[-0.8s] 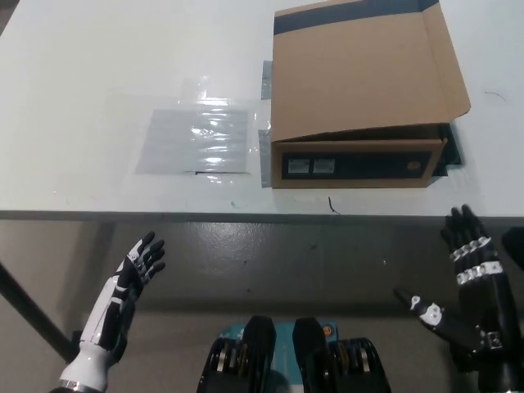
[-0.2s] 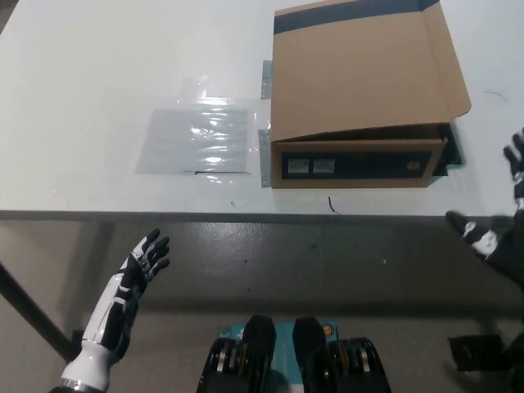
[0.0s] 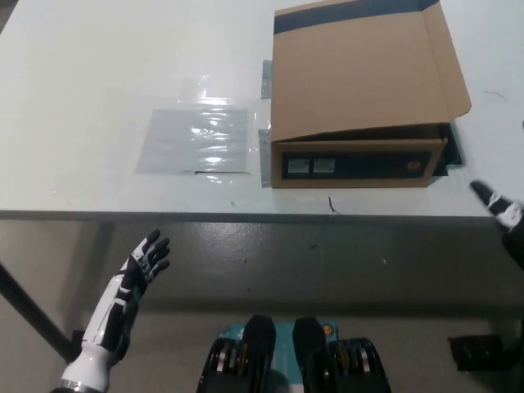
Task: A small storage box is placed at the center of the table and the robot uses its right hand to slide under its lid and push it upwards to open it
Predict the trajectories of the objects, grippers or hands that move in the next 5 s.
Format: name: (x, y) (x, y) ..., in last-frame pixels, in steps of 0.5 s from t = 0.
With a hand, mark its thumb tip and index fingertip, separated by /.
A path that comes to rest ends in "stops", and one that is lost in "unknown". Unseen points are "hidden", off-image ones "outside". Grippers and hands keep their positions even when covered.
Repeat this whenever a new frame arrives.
right robot hand: (472, 183)/(522, 92) (500, 120)/(522, 53) (522, 74)/(522, 43) (521, 78)/(522, 48) (510, 80)/(522, 49) (473, 74)/(515, 42) (470, 83)/(511, 56) (474, 84)/(515, 60) (478, 79)/(520, 54) (471, 84)/(513, 60) (469, 78)/(514, 53)

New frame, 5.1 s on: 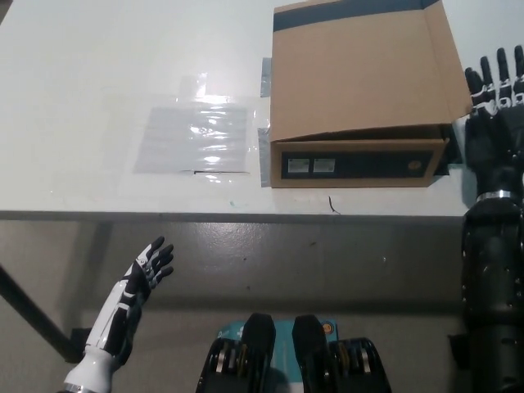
brown cardboard box lid: (363, 68) (363, 68) (361, 71) (354, 59) (321, 33) (269, 20) (220, 45) (205, 84) (188, 72) (181, 58) (181, 63)
left robot hand: (151, 247)/(163, 237) (151, 247)/(164, 237) (151, 246)/(164, 236) (152, 246)/(164, 237) (154, 247)/(167, 237) (157, 248)/(169, 238) (161, 247)/(174, 238) (164, 240)/(178, 231) (165, 239)/(179, 230) (165, 242)/(179, 232) (165, 243)/(178, 233)
right robot hand: (472, 73)/(518, 47) (477, 69)/(522, 43) (468, 75)/(511, 52) (457, 47)/(504, 26) (402, 7)/(452, 0) (291, 2)/(338, 0) (185, 23)/(235, 8) (180, 84)/(218, 46) (175, 58)/(216, 25) (229, 19)/(280, 0) (372, 120)/(437, 52)

